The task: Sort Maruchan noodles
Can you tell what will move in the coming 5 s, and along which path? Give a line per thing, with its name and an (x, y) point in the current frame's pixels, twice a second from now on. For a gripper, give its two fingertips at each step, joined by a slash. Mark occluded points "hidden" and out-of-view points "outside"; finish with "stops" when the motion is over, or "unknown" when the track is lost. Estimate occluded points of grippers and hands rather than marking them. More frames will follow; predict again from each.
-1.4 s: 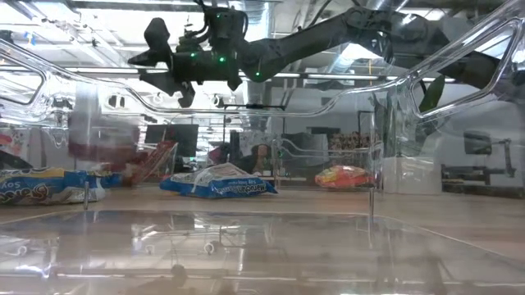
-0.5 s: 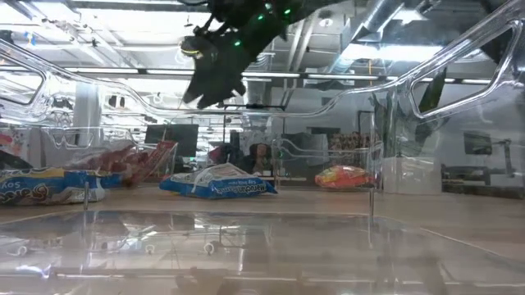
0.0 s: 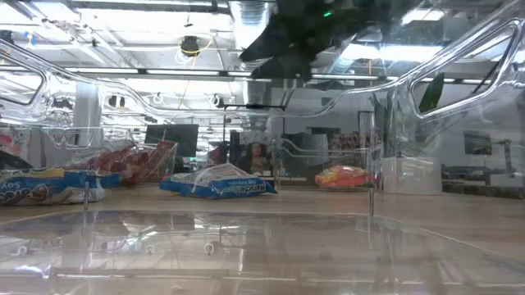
blue ramen packet: (218, 181) (218, 181) (218, 181) (218, 181) (220, 181) (227, 181) (227, 166) (189, 88) (188, 42) (174, 4) (164, 80)
robot's left gripper: outside outside (186, 22)/(179, 12) (202, 79)/(191, 84) (186, 145)/(166, 156) (195, 180)/(176, 194) (197, 165)/(197, 165) (199, 57)/(199, 57) outside outside outside
robot's right gripper: (239, 62)/(250, 79) (255, 12)/(263, 37) outside/(275, 25) outside/(295, 17) outside/(296, 17) outside/(296, 19) stops

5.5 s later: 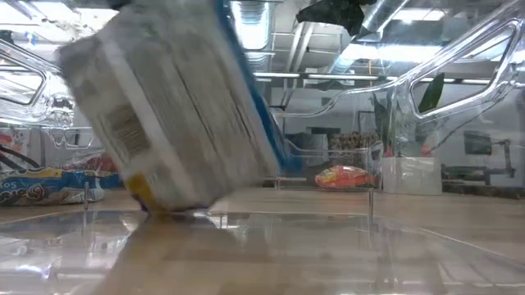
blue ramen packet: (176, 105) (236, 197) (240, 203) (240, 203) (240, 203) (240, 203) (240, 203) (240, 203) (230, 206) (218, 209) (206, 213)
blue ramen packet: (48, 186) hidden hidden hidden hidden hidden (115, 25) hidden hidden hidden (108, 95)
robot's left gripper: outside outside (68, 107)/(11, 93) (79, 162)/(29, 178) (77, 195)/(68, 201) (111, 86)/(111, 86) outside outside outside outside outside
robot's right gripper: outside/(296, 19) outside/(296, 19) outside/(296, 21) outside/(296, 22) outside/(296, 22) outside/(296, 22) outside/(296, 22) outside/(296, 22) outside/(296, 22) outside/(296, 21) outside/(312, 14)

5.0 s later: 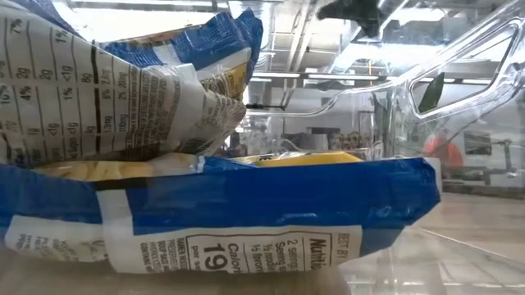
blue ramen packet: hidden hidden hidden hidden hidden (480, 199) (475, 198) (474, 198) (473, 199) (472, 145) (405, 52)
robot's right gripper: outside/(317, 15) outside outside outside (507, 211)/outside (437, 158)/(455, 150) (459, 160)/(485, 154) (473, 216)/(499, 213) (474, 225)/(500, 219) (484, 184)/(485, 184) (390, 29)/(391, 30)

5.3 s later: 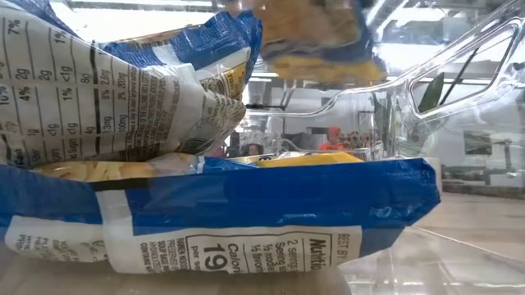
blue ramen packet: (108, 95) (110, 101) (112, 107) stops
blue ramen packet: (317, 31) (334, 65) (351, 98) (364, 125) (360, 129) (357, 132) stops
robot's left gripper: outside outside outside outside outside outside (165, 27)/(141, 8) outside outside outside outside
robot's right gripper: (288, 3)/(289, 5) (316, 85)/(313, 89) (339, 65)/(323, 91) (393, 57)/(368, 71) (462, 83)/(446, 84) (414, 99)/(416, 103) (378, 92)/(383, 97) (370, 83)/(376, 92) stops

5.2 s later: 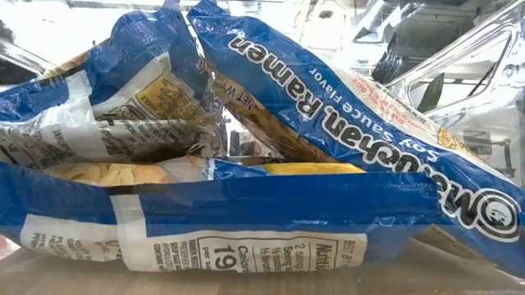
robot's left gripper: outside (149, 44)/(149, 44) (254, 38)/(254, 38) (302, 92)/(302, 92) (293, 100)/(298, 102) (272, 60)/(278, 60) (229, 102)/(231, 96) (223, 157)/(218, 160) (219, 171)/(213, 177) (217, 186)/(212, 192) (227, 145)/(227, 145)
robot's right gripper: (371, 83)/(377, 92) (370, 83)/(375, 91) (369, 82)/(375, 91) (365, 79)/(371, 87) (364, 79)/(371, 87) stops

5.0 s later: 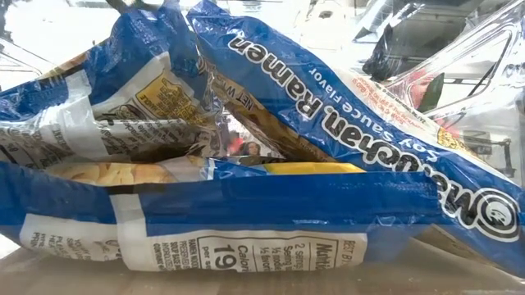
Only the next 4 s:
robot's left gripper: (227, 145)/(227, 145) (281, 70)/(281, 70) (316, 95)/(316, 95) (315, 108)/(317, 112) (294, 84)/(296, 90) (233, 16)/(229, 7) (151, 21)/(151, 20) (103, 21)/(103, 21) (99, 13)/(99, 13)
robot's right gripper: (362, 76)/(369, 85) (360, 75)/(368, 85) (354, 77)/(363, 86) (353, 76)/(363, 86) (353, 76)/(363, 86) (353, 75)/(363, 85) (346, 64)/(357, 78) (341, 58)/(353, 75) (383, 94)/(385, 96)

